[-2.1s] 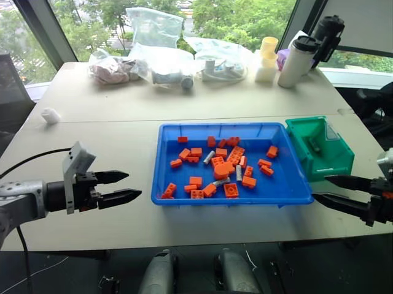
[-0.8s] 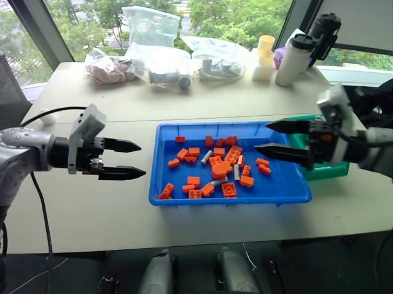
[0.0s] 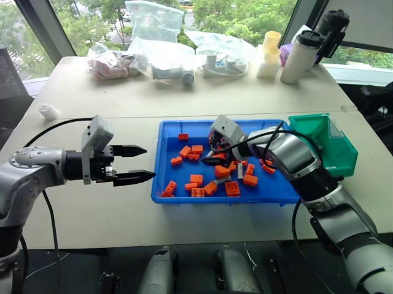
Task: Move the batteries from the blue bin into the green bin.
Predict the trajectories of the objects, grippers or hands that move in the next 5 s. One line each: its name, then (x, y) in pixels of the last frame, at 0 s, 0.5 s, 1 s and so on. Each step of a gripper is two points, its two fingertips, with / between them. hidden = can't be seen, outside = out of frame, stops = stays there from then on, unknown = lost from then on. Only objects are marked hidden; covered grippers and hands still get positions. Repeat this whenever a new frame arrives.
silver battery: (209, 155) (209, 155) (214, 135) (235, 113) (272, 132) (309, 152) hidden hidden hidden hidden hidden
silver battery: (222, 179) (222, 181) (223, 182) (224, 182) (223, 182) (222, 181) (224, 182) (223, 182) (224, 182) (224, 180) (235, 170)
square orange brick: (232, 189) (232, 189) (232, 190) (233, 190) (232, 190) (230, 189) (233, 190) (233, 190) (233, 190) (235, 188) (243, 184)
orange brick: (250, 180) (249, 180) (250, 180) (251, 181) (250, 180) (249, 180) (251, 181) (251, 181) (253, 181) (264, 184) (265, 185)
left gripper: (147, 151)/(156, 175) (149, 150)/(161, 172) (155, 144)/(168, 167) (166, 138)/(177, 161) (176, 137)/(184, 161) (186, 137)/(192, 161) (182, 139)/(187, 164) (179, 143)/(187, 168) (177, 143)/(187, 167) (177, 142)/(187, 166) (180, 139)/(189, 163)
right gripper: (209, 142)/(201, 160) (209, 148)/(204, 165) (210, 132)/(206, 141) (230, 108)/(226, 112) (268, 112)/(265, 119) (306, 116)/(304, 125) (254, 146)/(238, 170) (227, 158)/(224, 187) (220, 165)/(220, 191) (222, 170)/(223, 192) (230, 164)/(226, 170)

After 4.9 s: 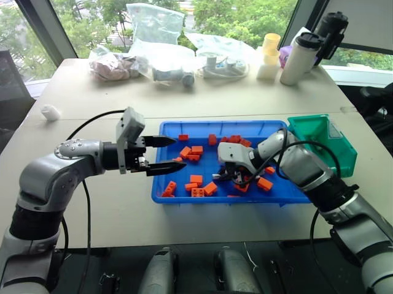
silver battery: (222, 176) (288, 144) (322, 133) hidden hidden hidden (315, 149) (318, 150) (317, 150) (318, 150) hidden
silver battery: hidden (258, 175) (256, 174) (257, 174) (259, 175) hidden hidden hidden (242, 170) (254, 161) (286, 125)
rounded orange block: hidden (251, 171) (249, 171) (250, 171) (251, 171) (239, 165) (228, 159) (218, 173) (218, 173) (219, 173) (222, 173)
left gripper: (177, 141)/(187, 164) (190, 132)/(201, 157) (200, 130)/(209, 156) (190, 134)/(198, 160) (182, 137)/(189, 165) (181, 138)/(189, 165) (180, 139)/(189, 166) (181, 141)/(189, 166) (183, 143)/(191, 168) (188, 138)/(196, 163) (208, 122)/(216, 149)
right gripper: (218, 173)/(214, 179) (279, 128)/(278, 134) (308, 118)/(304, 127) (291, 132)/(278, 145) (272, 153)/(255, 171) (253, 151)/(239, 166) (235, 150)/(223, 161) (234, 153)/(216, 172) (251, 160)/(235, 174) (251, 154)/(248, 161) (284, 121)/(281, 128)

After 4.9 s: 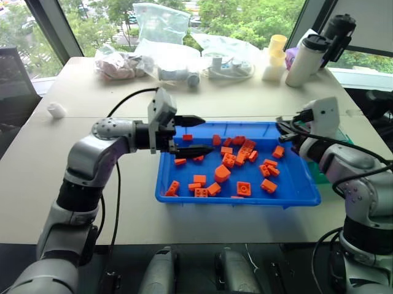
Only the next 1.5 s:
silver battery: (281, 122) (308, 139) (318, 146) (317, 146)
left gripper: (206, 121)/(214, 148) (215, 126)/(224, 152) (180, 131)/(191, 153) (141, 134)/(155, 153)
right gripper: (279, 120)/(276, 125) (305, 127)/(301, 139) (325, 137)/(311, 151) (335, 144)/(311, 158)

